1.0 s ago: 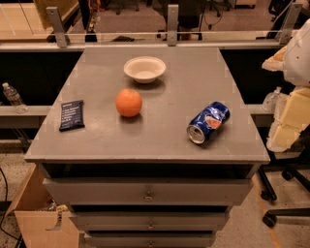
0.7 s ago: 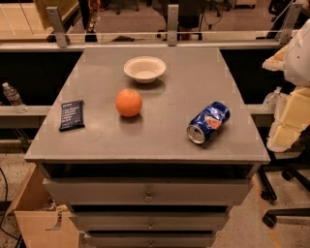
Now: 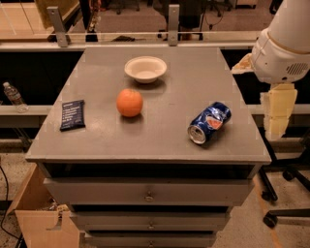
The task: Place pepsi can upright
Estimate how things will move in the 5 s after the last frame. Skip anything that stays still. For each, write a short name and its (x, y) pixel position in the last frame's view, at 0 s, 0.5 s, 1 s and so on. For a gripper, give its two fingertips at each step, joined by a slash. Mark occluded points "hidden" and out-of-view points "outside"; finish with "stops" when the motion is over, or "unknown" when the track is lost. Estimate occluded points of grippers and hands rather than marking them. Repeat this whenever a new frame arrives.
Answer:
blue pepsi can: (208, 123) (208, 123) (208, 123) (208, 123) (208, 123) (209, 123) (210, 123) (209, 109) (207, 90) (200, 96) (193, 116)
robot gripper: (232, 72)/(273, 139) (211, 80)/(267, 131) (196, 91)/(264, 135) (187, 104)/(258, 142) (184, 111)/(249, 146) (187, 115)/(238, 146) (195, 117)/(219, 140) (193, 101)/(215, 126) (193, 78)/(206, 105) (187, 83)/(198, 110) (185, 99)/(189, 129)

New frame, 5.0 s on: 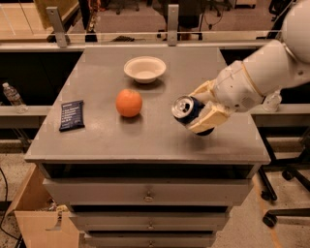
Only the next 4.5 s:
blue pepsi can: (193, 116) (200, 105) (208, 91) (205, 93) (202, 95) (199, 99) (197, 100) (196, 101) stops
robot gripper: (185, 99)/(189, 129) (196, 88)/(193, 116) (204, 77)/(198, 98) (202, 80)/(195, 98) (199, 83)/(191, 98) (196, 87)/(188, 102) (194, 88)/(186, 103) (193, 88)/(185, 103) (191, 89)/(182, 106) (206, 80)/(183, 118)

